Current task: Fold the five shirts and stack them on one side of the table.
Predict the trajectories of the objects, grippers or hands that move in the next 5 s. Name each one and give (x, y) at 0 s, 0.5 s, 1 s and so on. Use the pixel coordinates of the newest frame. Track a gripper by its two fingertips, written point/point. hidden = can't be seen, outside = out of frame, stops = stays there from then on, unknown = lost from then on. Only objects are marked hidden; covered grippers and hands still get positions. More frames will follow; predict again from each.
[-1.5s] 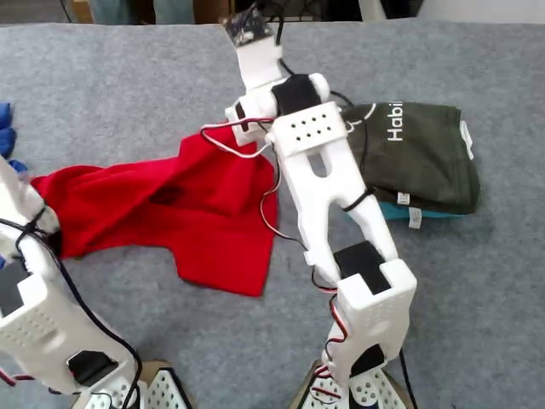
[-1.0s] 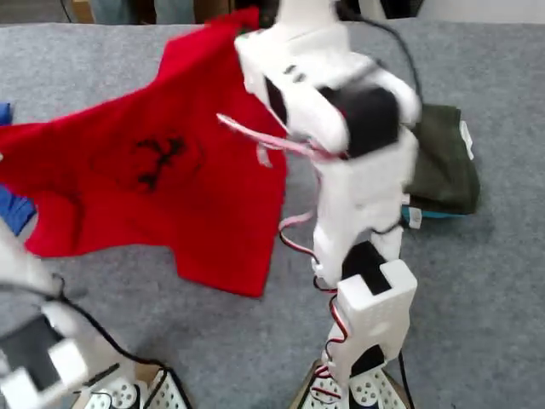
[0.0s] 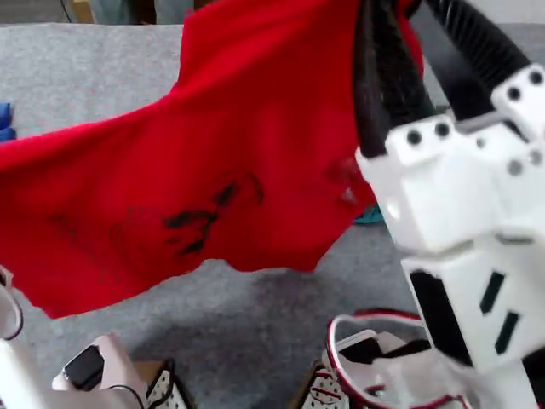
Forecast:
red T-shirt: (200, 153) (197, 153) (194, 153) (189, 154) (181, 156) (176, 161) (181, 181) (186, 197) (185, 200) (182, 202) (181, 206)
left gripper: outside outside outside outside outside (17, 94)/(12, 95) (42, 127)/(36, 128) (63, 160)/(58, 161) (70, 192)/(65, 193) (70, 214)/(65, 215) (74, 229)/(69, 229)
right gripper: (380, 0)/(400, 0) (375, 0)/(395, 0) (371, 0)/(389, 0) (349, 2)/(364, 2) (301, 7)/(311, 5) (263, 18)/(268, 16) (264, 56)/(269, 55) (264, 91)/(269, 89) (261, 112)/(266, 110) (272, 142)/(277, 140) (284, 176)/(290, 174)

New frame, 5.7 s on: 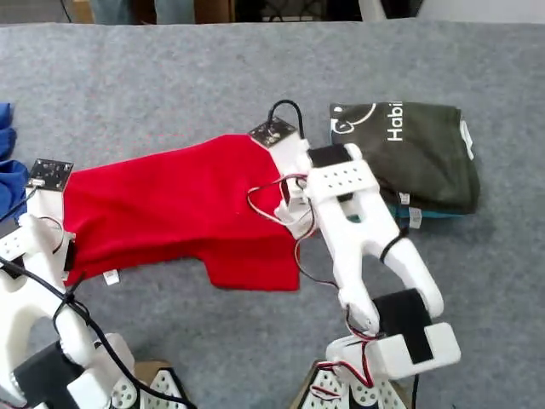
left gripper: (72, 255)/(66, 254) (68, 266)/(56, 262) (27, 228)/(12, 228) (73, 213)/(56, 213) (71, 219)/(55, 218) (69, 222)/(54, 221) (70, 222)/(55, 222) (70, 222)/(55, 222) (68, 215)/(53, 215) (63, 198)/(47, 197) (56, 187)/(41, 186)
right gripper: (295, 223)/(300, 221) (292, 230)/(303, 224) (275, 207)/(289, 200) (234, 224)/(247, 217) (230, 230)/(243, 222) (235, 256)/(247, 247) (243, 271)/(255, 262) (253, 268)/(266, 259) (257, 244)/(270, 236) (258, 176)/(272, 170) (260, 149)/(274, 145)

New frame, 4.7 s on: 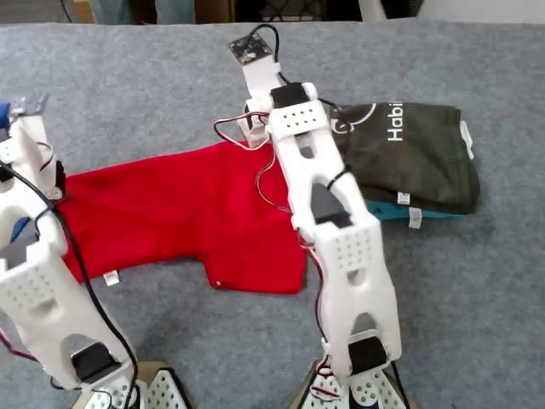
left gripper: (61, 191)/(45, 190) (53, 184)/(38, 184) (10, 211)/(0, 214) outside outside outside (70, 227)/(53, 228) (68, 242)/(52, 241) (66, 257)/(51, 254) (57, 259)/(42, 256) (45, 255)/(31, 253)
right gripper: (259, 148)/(273, 144) (261, 150)/(275, 146) (266, 135)/(280, 130) (268, 123)/(283, 118) (271, 111)/(286, 107) (271, 150)/(286, 146) (279, 172)/(294, 168) (284, 164)/(298, 161) (288, 157)/(302, 153) (282, 153)/(296, 149) (283, 156)/(297, 153)

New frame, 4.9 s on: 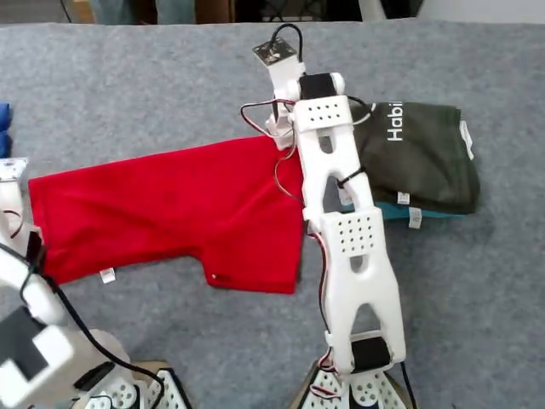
left gripper: (43, 257)/(28, 256) (57, 245)/(40, 243) (63, 251)/(47, 248) (58, 260)/(43, 256) (54, 263)/(39, 260) (53, 264)/(38, 262) (55, 264)/(40, 262) stops
right gripper: (283, 156)/(297, 153) (284, 157)/(298, 154) (284, 163)/(299, 160) (290, 162)/(304, 158) (285, 179)/(298, 174) (271, 216)/(282, 207) (254, 272)/(263, 261) (248, 292)/(254, 281) (249, 287)/(253, 278) (253, 275)/(256, 270) (246, 232)/(250, 228)

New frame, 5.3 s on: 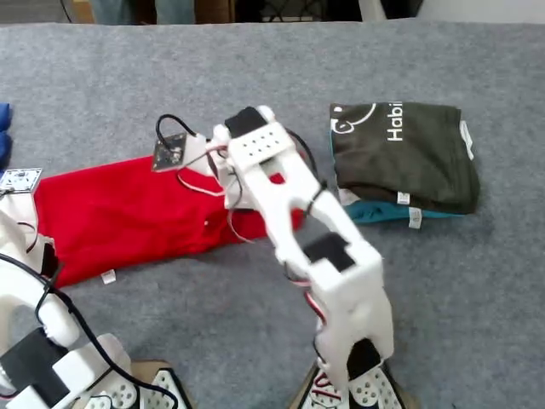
red T-shirt: (167, 206) (165, 205) (164, 205) (164, 205) (164, 205) (164, 205) (164, 205) (161, 205) (155, 204) (149, 203) (177, 200)
left gripper: (58, 266)/(43, 262) (58, 266)/(43, 262) (42, 258)/(26, 255) (26, 245)/(4, 238) (44, 240)/(13, 227) (45, 230)/(14, 217) (59, 233)/(23, 218) (51, 228)/(37, 222) (44, 209)/(37, 206) (46, 188)/(41, 186) (131, 184)/(126, 182)
right gripper: (241, 202)/(244, 198) (223, 184)/(229, 176) (225, 178)/(234, 167) (253, 207)/(263, 197) (263, 235)/(274, 225) (264, 238)/(274, 228) (265, 238)/(275, 228) (265, 236)/(275, 225) (281, 190)/(293, 181) (304, 134)/(318, 127) (369, 123)/(383, 116)

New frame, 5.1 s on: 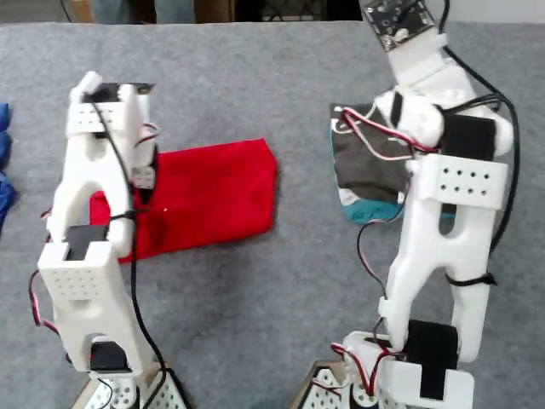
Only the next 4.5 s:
red T-shirt: (184, 199) (196, 196) (204, 194) stops
left gripper: (147, 184)/(142, 182) (204, 177)/(199, 175) (243, 172)/(238, 170) (258, 172)/(252, 171) (271, 175)/(261, 172) (226, 157)/(209, 155) (112, 155)/(96, 156) (65, 205)/(49, 207) (83, 232)/(66, 233) (84, 235)/(68, 237)
right gripper: (381, 122)/(396, 115) (384, 122)/(399, 116) (386, 123)/(400, 116) (386, 123)/(400, 116) (386, 123)/(400, 116) (352, 133)/(366, 126) (268, 166)/(281, 158) (222, 189)/(234, 181) (232, 179)/(244, 172) (219, 172)/(232, 165)

